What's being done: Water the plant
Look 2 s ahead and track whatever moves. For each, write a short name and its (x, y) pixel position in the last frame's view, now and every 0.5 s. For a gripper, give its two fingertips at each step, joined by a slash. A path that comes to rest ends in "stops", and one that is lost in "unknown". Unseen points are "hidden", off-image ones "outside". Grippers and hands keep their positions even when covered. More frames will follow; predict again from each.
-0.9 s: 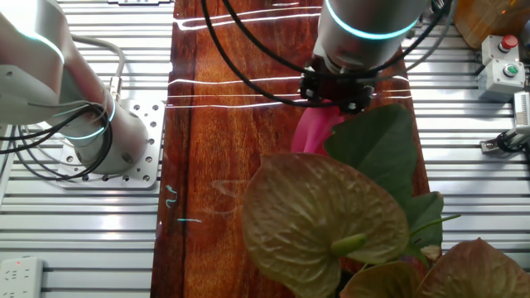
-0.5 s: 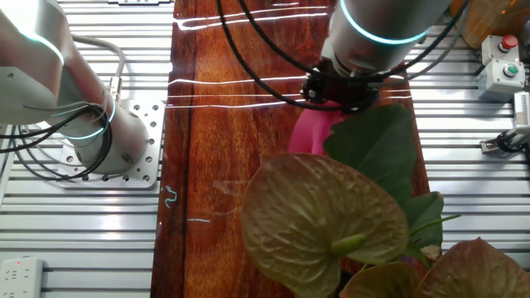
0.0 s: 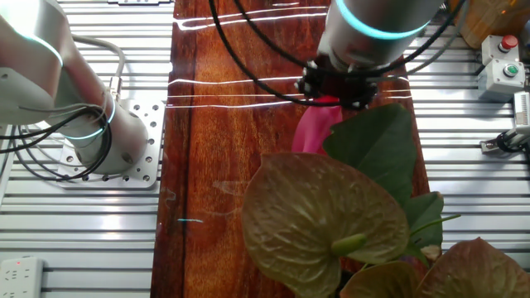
black robot gripper: (324, 93)/(339, 96) (324, 92)/(340, 96) (316, 89)/(352, 99) (314, 79)/(362, 98) (322, 71)/(368, 96)

